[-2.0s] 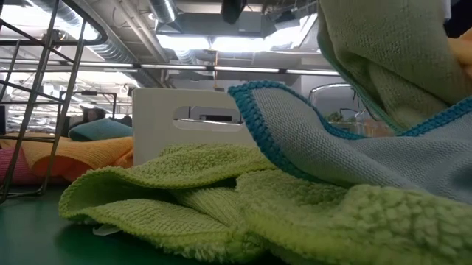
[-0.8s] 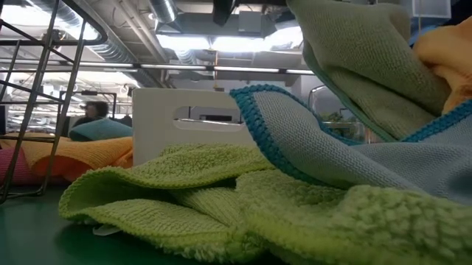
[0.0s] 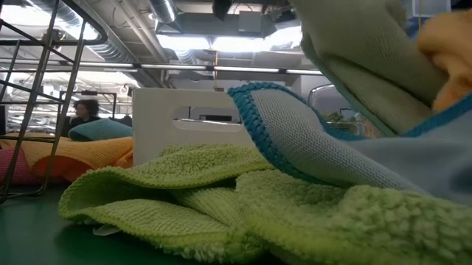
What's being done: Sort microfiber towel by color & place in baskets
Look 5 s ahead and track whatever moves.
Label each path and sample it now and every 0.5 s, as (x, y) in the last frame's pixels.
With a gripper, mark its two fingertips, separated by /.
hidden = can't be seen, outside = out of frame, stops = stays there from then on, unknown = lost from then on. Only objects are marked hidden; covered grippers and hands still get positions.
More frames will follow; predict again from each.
pale green towel: (372, 65) (329, 45) (265, 27) (151, 11) (52, 10) (24, 35) (18, 19) (10, 35) (10, 46) (8, 42) (6, 39)
orange towel: (451, 65) (397, 80) (364, 90) stops
light blue towel with blue trim: (361, 147) (352, 159) (347, 166) stops

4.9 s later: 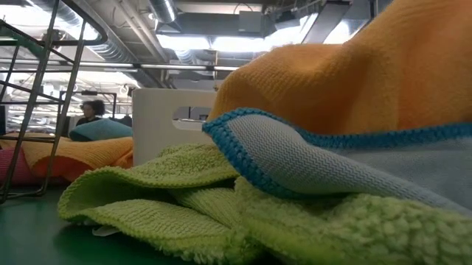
teal towel: hidden hidden hidden (313, 29) (336, 40) hidden hidden hidden hidden hidden hidden
robot's right gripper: outside outside outside outside outside (347, 41)/(347, 41) (360, 95)/(360, 95) (364, 97)/(359, 97) (368, 96)/(354, 96) (342, 19)/(332, 34) outside

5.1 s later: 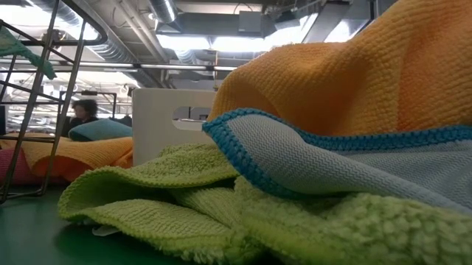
orange towel: (361, 90) (361, 90) (361, 90) (359, 84) (348, 55) (319, 41) (238, 51) (229, 94) (223, 124) (224, 133) (224, 135)
light blue towel with blue trim: (348, 163) (348, 163) (348, 163) (349, 157) (353, 131) (352, 143) (350, 156) stops
robot's left gripper: outside outside outside outside outside outside (139, 8)/outside (164, 34)/(165, 26) (178, 45)/(183, 40) (168, 72)/(170, 70) (144, 95)/(145, 93)
robot's right gripper: outside outside outside outside outside outside outside (228, 50)/(228, 50) (215, 100)/(215, 100) (215, 117)/(215, 117) (214, 117)/(215, 118)

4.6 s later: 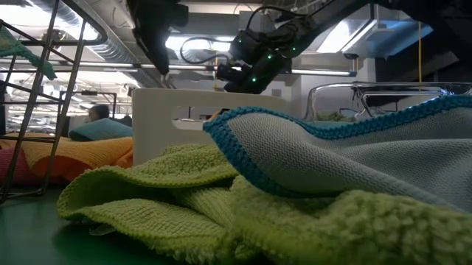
orange towel: hidden hidden hidden hidden hidden hidden hidden hidden (167, 72) (194, 47) (208, 64)
robot's left gripper: (166, 74)/(167, 72) (140, 102)/(142, 100) (137, 117)/(141, 116) (135, 123)/(146, 119) (140, 144)/(151, 142) (141, 149)/(145, 149) (152, 130)/(152, 130) (163, 82)/(163, 82) (173, 26)/(173, 26) outside outside
robot's right gripper: (215, 117)/(215, 117) (214, 117)/(216, 118) (216, 102)/(223, 105) (231, 75)/(237, 83) (247, 61)/(250, 69) (266, 45)/(264, 56) (288, 45)/(287, 59) (287, 66)/(287, 78) (288, 72)/(288, 84) stops

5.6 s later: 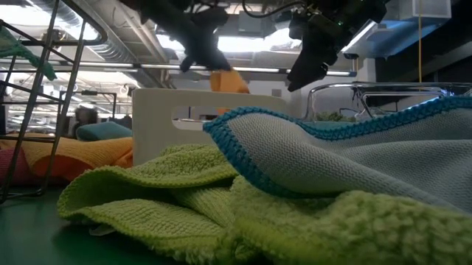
orange towel: (227, 109) (206, 125) stops
light blue towel with blue trim: hidden hidden hidden hidden hidden hidden hidden hidden hidden (252, 121) (252, 98)
robot's left gripper: (229, 70)/(229, 70) (189, 105)/(189, 105) (194, 103)/(196, 102) (197, 107)/(201, 105) (197, 132)/(201, 132) (194, 104)/(198, 101) (193, 77)/(196, 72) (193, 76)/(196, 70) (194, 76)/(196, 70) (193, 76)/(196, 70) (188, 65)/(190, 59)
robot's right gripper: (287, 73)/(288, 84) (287, 73)/(288, 85) (288, 70)/(287, 83) (285, 65)/(284, 80) (283, 63)/(282, 78) (276, 56)/(276, 72) (266, 83)/(267, 92) (265, 119)/(267, 120) (266, 125)/(267, 126) (261, 107)/(261, 108) (259, 47)/(259, 47)

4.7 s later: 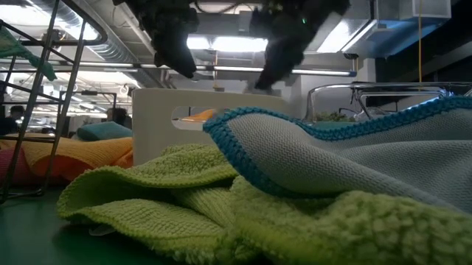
light blue towel with blue trim: (252, 121) (252, 82) (291, 52) (326, 55) (356, 65) (366, 100) (369, 126) (369, 129) (368, 126) stops
robot's left gripper: (192, 76)/(195, 71) (181, 53)/(183, 47) (168, 60)/(169, 54) (158, 70)/(158, 62) (157, 67)/(156, 59) (158, 66)/(158, 57) (158, 66)/(158, 58) (158, 66)/(158, 58) (152, 72)/(151, 63) (145, 77)/(144, 68) (140, 111)/(138, 104)
robot's right gripper: (255, 82)/(255, 83) (265, 25)/(265, 26) outside outside outside (340, 61)/(339, 61) (353, 125)/(353, 125) (351, 125)/(351, 126) (342, 97)/(342, 105) (346, 64)/(343, 77) (338, 49)/(334, 63)

